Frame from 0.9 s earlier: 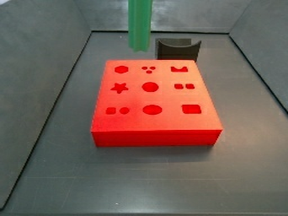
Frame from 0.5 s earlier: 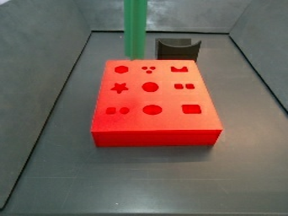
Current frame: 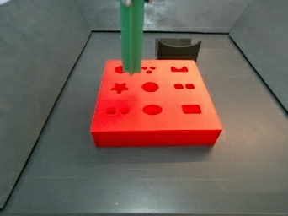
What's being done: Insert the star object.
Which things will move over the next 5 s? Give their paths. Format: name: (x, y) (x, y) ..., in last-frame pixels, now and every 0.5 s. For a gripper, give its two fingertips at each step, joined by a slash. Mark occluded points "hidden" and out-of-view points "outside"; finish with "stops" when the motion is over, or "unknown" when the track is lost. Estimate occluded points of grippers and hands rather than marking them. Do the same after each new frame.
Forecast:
green star peg: (132, 26) (129, 39) (125, 42) (122, 45) (120, 48) (119, 52) (119, 52) (118, 52) (118, 52) (118, 53) (117, 55)
gripper: (148, 0)/(124, 2) (142, 21)/(122, 25) (139, 24)/(120, 29) (133, 28)/(115, 33) (131, 33)/(114, 38) (131, 33)/(113, 39) (131, 33)/(113, 39) (129, 34)/(111, 40) stops

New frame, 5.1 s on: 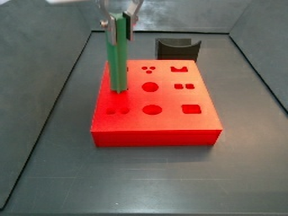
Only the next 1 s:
green star peg: (117, 55) (118, 70) (118, 76)
gripper: (129, 37)/(110, 42) (129, 55)/(111, 60) (128, 62)/(110, 67)

